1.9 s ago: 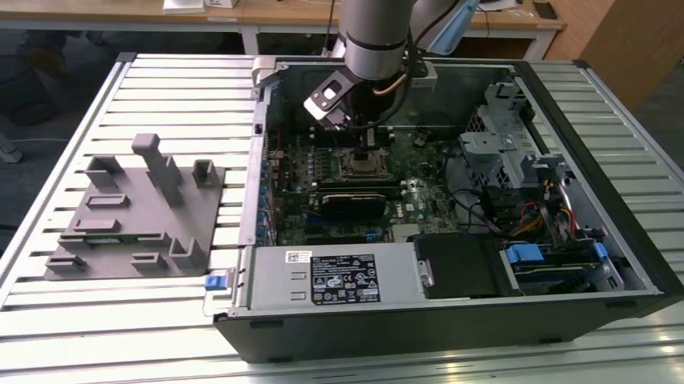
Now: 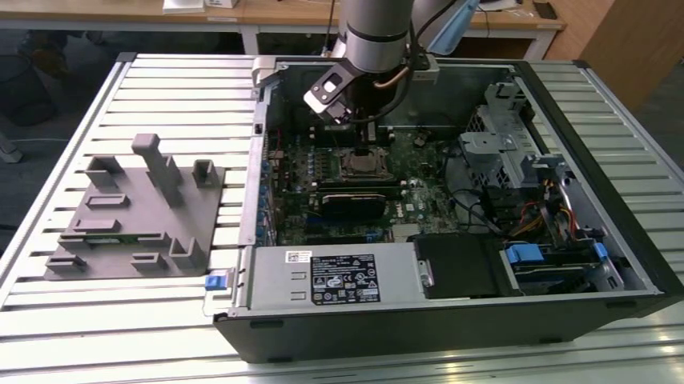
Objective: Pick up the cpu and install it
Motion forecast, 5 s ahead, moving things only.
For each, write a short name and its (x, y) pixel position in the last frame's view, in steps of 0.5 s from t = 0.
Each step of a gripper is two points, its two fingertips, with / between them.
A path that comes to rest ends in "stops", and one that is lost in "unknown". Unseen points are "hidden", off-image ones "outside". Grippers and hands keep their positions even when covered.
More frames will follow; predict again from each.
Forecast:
gripper: (361, 158)/(361, 158) (361, 156)/(361, 156) (361, 154)/(361, 154) (362, 152)/(362, 152) (362, 150)/(362, 150) (362, 146)/(362, 146) (363, 143)/(363, 142) stops

